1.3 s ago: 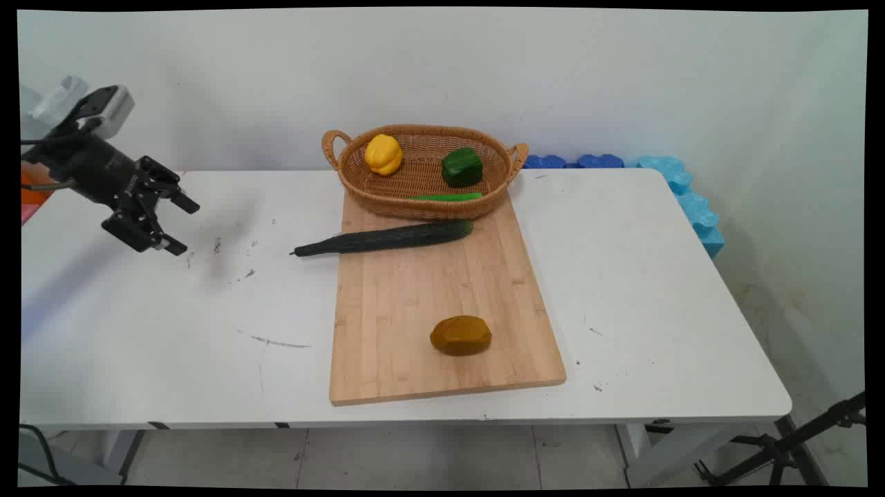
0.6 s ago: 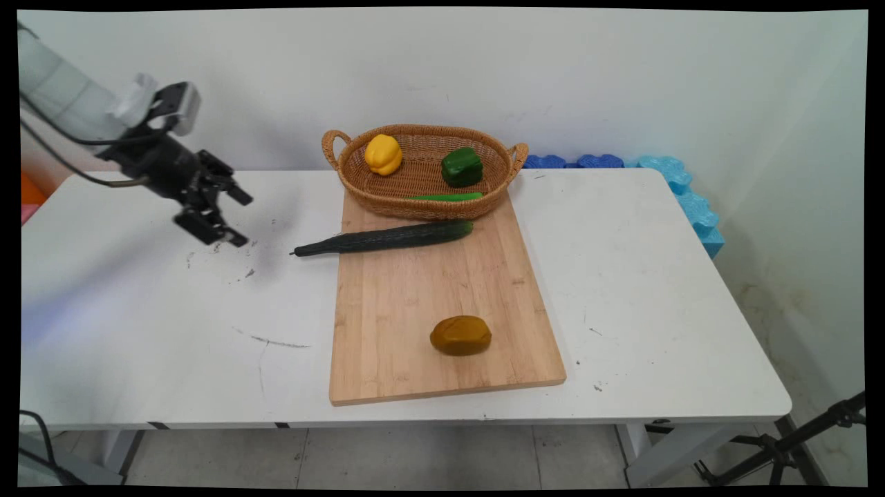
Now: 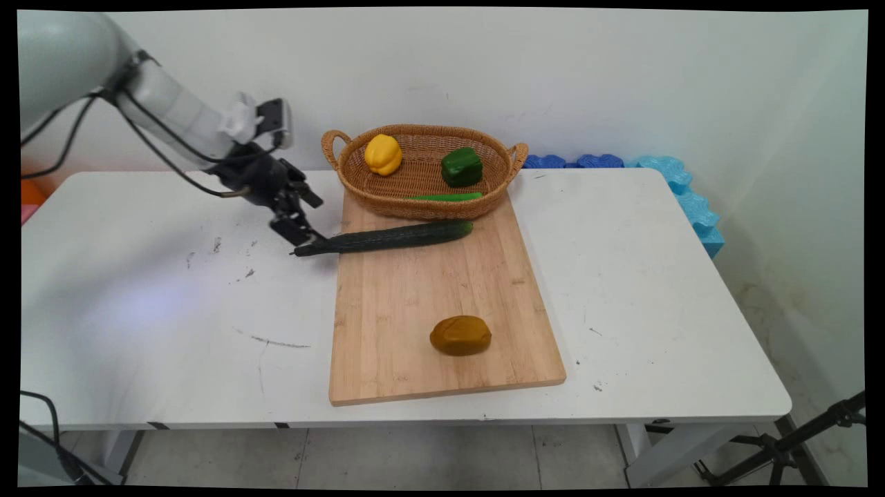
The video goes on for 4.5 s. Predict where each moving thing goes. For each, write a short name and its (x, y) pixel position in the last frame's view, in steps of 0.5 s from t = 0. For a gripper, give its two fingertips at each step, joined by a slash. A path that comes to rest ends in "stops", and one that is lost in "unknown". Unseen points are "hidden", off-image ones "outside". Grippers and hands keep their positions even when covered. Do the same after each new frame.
dark green cucumber: (387, 239) (387, 239) (388, 239) (389, 240) (389, 242) (392, 242) (394, 228) (393, 201) (394, 165) (399, 149)
black robot gripper: (318, 246)/(319, 204) (347, 253)/(344, 214) (370, 257)/(364, 224) (375, 255)/(368, 232) (374, 257)/(369, 235) (373, 255)/(370, 232) (371, 240)/(369, 217) (368, 213)/(367, 190) (371, 177)/(369, 155) (377, 160)/(376, 138)

